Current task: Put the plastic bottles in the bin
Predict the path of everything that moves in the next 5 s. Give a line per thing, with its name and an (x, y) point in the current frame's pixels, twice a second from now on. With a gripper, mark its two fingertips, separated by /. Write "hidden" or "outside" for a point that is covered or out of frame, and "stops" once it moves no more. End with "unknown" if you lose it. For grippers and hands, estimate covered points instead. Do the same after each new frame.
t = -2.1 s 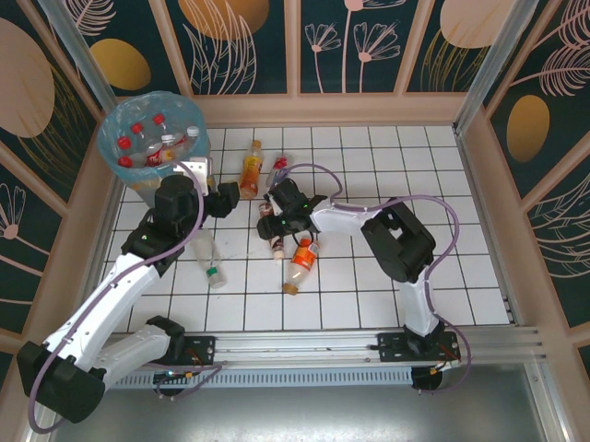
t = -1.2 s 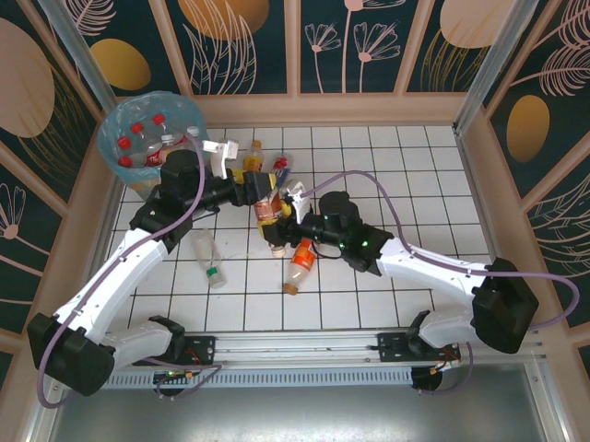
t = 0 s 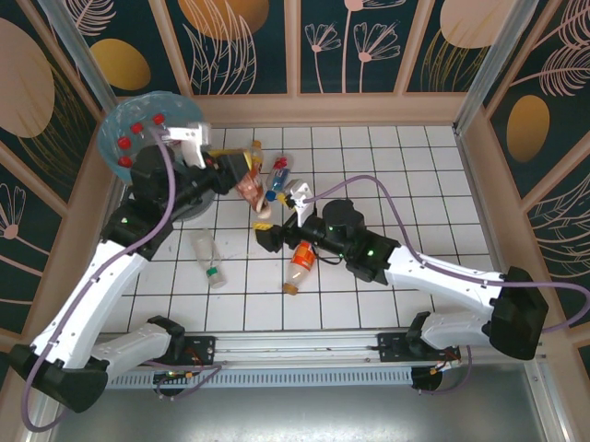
brown-labelled bottle with white cap: (250, 186) (162, 75) (153, 117) (159, 144) (160, 151) (160, 152) hidden hidden (158, 153) stops
clear bottle with orange label: (301, 263) (301, 263) (301, 263) (301, 263) (301, 263) (301, 263) (301, 263) (301, 263) (300, 263) (300, 260) (300, 243)
robot's left gripper: (234, 152)/(247, 154) (125, 46)/(147, 41) (121, 83)/(140, 77) (141, 127)/(161, 122) (142, 134)/(167, 129) (145, 143)/(162, 140) (118, 115)/(143, 109) (225, 152)/(247, 160) (257, 176)/(275, 188) (252, 171)/(273, 184) (240, 132)/(269, 141)
robot's right gripper: (255, 224)/(278, 199) (260, 220)/(285, 196) (260, 221)/(286, 197) (258, 225)/(282, 203) (256, 228)/(280, 206) (255, 228)/(280, 206) (260, 218)/(291, 206) (281, 246)/(311, 246) (286, 265)/(317, 267) (295, 271)/(312, 272) (287, 249)/(304, 247)

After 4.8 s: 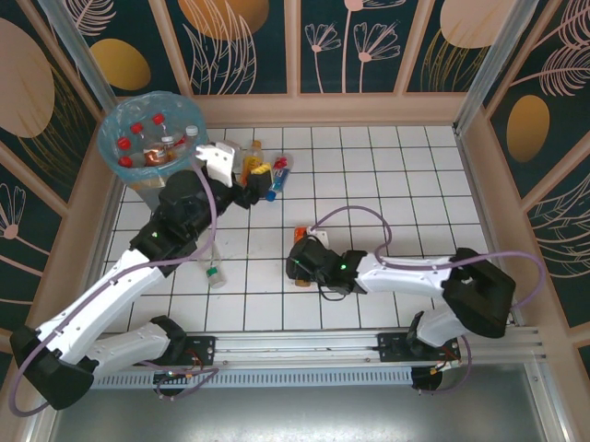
clear bottle with orange label: (302, 254) (296, 225) (289, 196) hidden hidden hidden (156, 130) (168, 148) (168, 152) (168, 151) hidden
robot's left gripper: (243, 153)/(268, 164) (266, 134)/(290, 145) (290, 152)/(305, 169) (288, 155)/(298, 166) (184, 92)/(210, 90) (97, 64)/(124, 56) (128, 98)/(149, 91) (148, 124)/(171, 118) (142, 113)/(163, 107) (171, 127)/(172, 127) (175, 141)/(175, 141)
robot's right gripper: (293, 264)/(310, 264) (282, 223)/(298, 215) (272, 210)/(287, 196) (269, 213)/(288, 193) (269, 210)/(298, 186) (268, 207)/(298, 186) (233, 209)/(260, 190) (231, 212)/(258, 194) (228, 216)/(254, 199) stops

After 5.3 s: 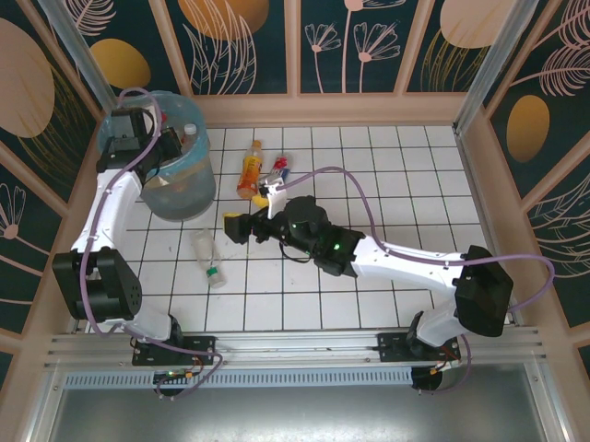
blue-capped water bottle: (278, 176) hidden (278, 176) (282, 178) (296, 191) (292, 195) (287, 199) (283, 203) (280, 203) (246, 129) (154, 96)
robot's left gripper: (173, 140)/(174, 140) (152, 105)/(163, 103) (236, 166)/(249, 167) (233, 165)/(250, 168) (232, 167)/(249, 169) (242, 166)/(263, 168) (260, 174)/(277, 178) (268, 174)/(280, 178) (270, 177)/(278, 179) (220, 104)/(239, 104) (110, 66)/(136, 58)
robot's right gripper: (226, 215)/(253, 200) (249, 175)/(280, 172) (275, 168)/(302, 171) (273, 172)/(297, 175) (284, 185)/(302, 186) (286, 204)/(301, 203) (276, 204)/(288, 195) (274, 205)/(286, 194) (271, 206)/(285, 194) (267, 192)/(294, 176) (248, 197)/(274, 179)

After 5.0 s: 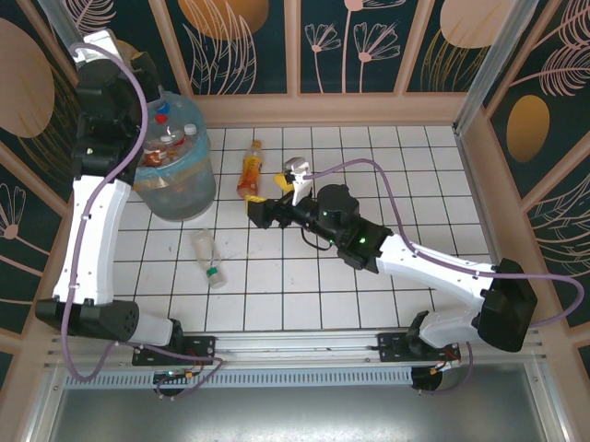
blue-capped water bottle: (154, 96) (161, 112) (167, 128) (171, 138) stops
robot's left gripper: (110, 66)/(136, 57) (135, 99)/(158, 94) (147, 110)/(169, 106) (145, 97)/(168, 93) (163, 107)/(186, 100) (139, 104)/(167, 92) (145, 113)/(162, 106) (141, 113)/(163, 103) (116, 114)/(144, 104) (185, 190)/(207, 192) (181, 193)/(205, 197)
robot's right gripper: (248, 196)/(274, 179) (249, 198)/(276, 180) (253, 202)/(279, 184) (252, 202)/(278, 185) (253, 206)/(279, 189) (253, 206)/(280, 189) (253, 206)/(280, 190) (251, 208)/(278, 192) (241, 185)/(273, 178) (242, 177)/(270, 176) (247, 178)/(268, 179)

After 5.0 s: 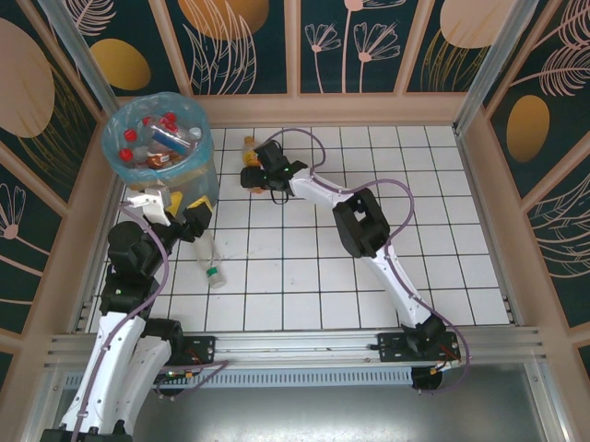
orange juice bottle with yellow label: (254, 167) (265, 175) (264, 179) (262, 183) (249, 170) (228, 147) (157, 90) (150, 132) (148, 142) stops
robot's left gripper: (181, 193)/(205, 197) (177, 191)/(203, 194) (197, 159)/(217, 160) (225, 154)/(238, 157) (232, 155)/(238, 158) (209, 131)/(211, 131) (105, 61)/(111, 57) (100, 110)/(106, 106) (102, 118)/(110, 111) (103, 134)/(115, 123) (105, 127)/(115, 118)
robot's right gripper: (247, 178)/(268, 179) (261, 188)/(277, 188) (284, 211)/(298, 208) (274, 209)/(286, 199) (261, 224)/(270, 211) (261, 214)/(285, 194) (270, 202)/(298, 186) (277, 196)/(306, 181) (287, 195)/(316, 183) (291, 195)/(320, 185) (291, 196)/(320, 187)

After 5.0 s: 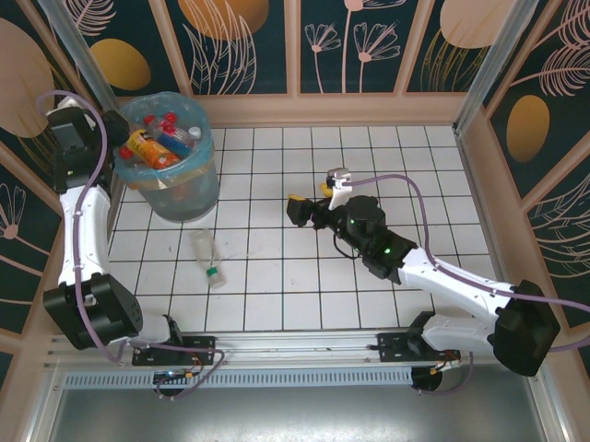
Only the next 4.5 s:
clear bottle with green neck band: (208, 258) (208, 258) (208, 258) (208, 258) (217, 259) (244, 244) (279, 206) (302, 187) (296, 175) (287, 155)
robot's left gripper: (105, 127)/(115, 118) (141, 138)/(150, 133) (137, 142)/(148, 137) (108, 134)/(125, 125) (97, 135)/(117, 125) (137, 119)/(154, 113) (248, 130)/(267, 136) (288, 155)/(302, 168) (294, 163)/(303, 170) (230, 83)/(247, 86)
robot's right gripper: (291, 196)/(320, 187) (240, 217)/(267, 206) (206, 250)/(232, 238) (197, 259)/(222, 246) (203, 262)/(222, 250) (227, 259)/(242, 248) (273, 206)/(290, 196) (284, 193)/(300, 180) (282, 195)/(303, 180) (286, 194)/(320, 174)

